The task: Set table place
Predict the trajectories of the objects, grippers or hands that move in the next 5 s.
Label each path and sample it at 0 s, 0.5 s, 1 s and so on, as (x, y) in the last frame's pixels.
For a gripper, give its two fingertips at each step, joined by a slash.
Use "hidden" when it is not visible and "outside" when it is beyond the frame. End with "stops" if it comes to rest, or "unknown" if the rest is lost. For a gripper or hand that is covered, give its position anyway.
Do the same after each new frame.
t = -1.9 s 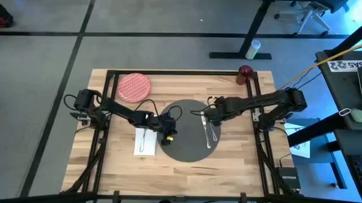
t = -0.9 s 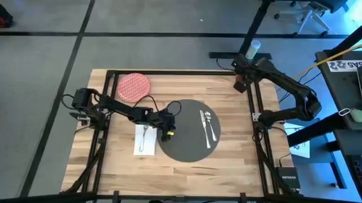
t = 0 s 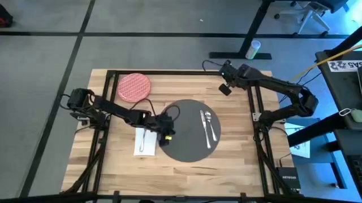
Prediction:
right gripper: (229, 83)/(236, 73) (233, 82)/(241, 71) (236, 80)/(244, 69) (238, 79)/(245, 69) (235, 81)/(242, 71) (229, 87)/(235, 76) (222, 92)/(227, 80) (222, 94)/(227, 81) (222, 95)/(226, 82) (222, 95)/(226, 82) (219, 93)/(222, 80)

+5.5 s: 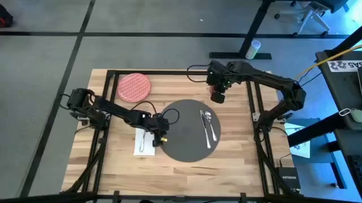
dark red cup: (217, 86) (217, 94) (216, 96) stops
right gripper: (217, 91)/(218, 78) (217, 99)/(219, 86) (216, 101)/(217, 89) (215, 102)/(217, 90) (215, 103)/(217, 90) (215, 103)/(217, 89) (215, 104)/(217, 88) (215, 111)/(215, 95) (212, 129)/(211, 120) (214, 134)/(214, 130) (214, 135)/(214, 132)

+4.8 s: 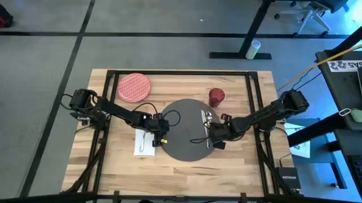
silver spoon: (211, 126) (211, 126) (210, 127) (210, 131) stops
left gripper: (162, 135)/(162, 132) (162, 135)/(162, 132) (162, 135)/(162, 132) (161, 136)/(161, 133) (161, 136)/(161, 133) (161, 136)/(161, 132) (160, 133)/(160, 130) (154, 122)/(154, 116) (145, 111)/(144, 101) (142, 109)/(141, 98) (142, 108)/(140, 98)
right gripper: (214, 135)/(214, 131) (213, 135)/(213, 132) (212, 136)/(212, 133) (211, 140)/(211, 137) stops

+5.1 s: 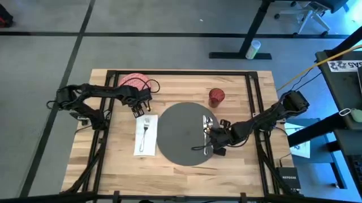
pink patterned plate: (134, 87) (134, 87) (135, 87) (138, 87) (142, 88) (149, 95) (161, 105) (179, 118) (180, 121) (181, 123) (181, 126)
left gripper: (141, 108)/(140, 98) (139, 106)/(138, 99) (138, 103)/(138, 99) (140, 101)/(140, 98) (141, 100)/(141, 97) (146, 107)/(146, 103) (155, 116)/(155, 113) (167, 129)/(169, 126) (168, 132)/(170, 130) (169, 136)/(171, 133) (170, 139)/(171, 136)
right gripper: (214, 141)/(214, 138) (214, 141)/(214, 138) (214, 141)/(214, 138) (214, 141)/(214, 138) (213, 141)/(213, 137) (215, 141)/(215, 132) (217, 141)/(218, 128) (221, 139)/(222, 126) stops

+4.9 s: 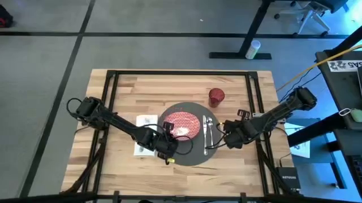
left gripper: (170, 138)/(171, 135) (169, 141)/(170, 138) (168, 144)/(169, 141) (164, 149)/(168, 139) (162, 151)/(166, 141) (161, 150)/(166, 140) (161, 148)/(165, 138) (157, 148)/(162, 137) (158, 144)/(162, 131) (161, 143)/(164, 131) (158, 146)/(162, 140)
right gripper: (223, 140)/(223, 126) (223, 140)/(223, 126) (223, 140)/(223, 126) (223, 140)/(223, 126) (223, 140)/(223, 126) (222, 141)/(223, 127) (221, 141)/(222, 128) (215, 131)/(219, 117) (212, 108)/(215, 93) (215, 100)/(217, 85) (215, 102)/(216, 89)

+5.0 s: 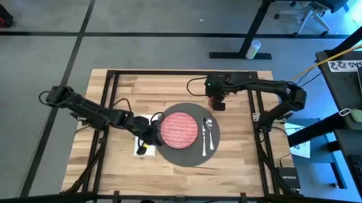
left gripper: (158, 146)/(162, 140) (159, 145)/(161, 141) (159, 145)/(161, 142) (159, 145)/(161, 142) (159, 145)/(161, 142) (159, 145)/(161, 142) (159, 145)/(161, 142) (155, 144)/(156, 141) (146, 143)/(148, 141) (142, 141)/(144, 138) (142, 139)/(144, 136)
right gripper: (215, 102)/(216, 89) (216, 103)/(216, 91) (216, 104)/(215, 92) (216, 106)/(215, 93) (216, 107)/(215, 94) (216, 107)/(215, 94) (217, 107)/(215, 93) (216, 112)/(213, 98) (211, 121)/(206, 112) (207, 126)/(205, 122) (207, 126)/(206, 123)

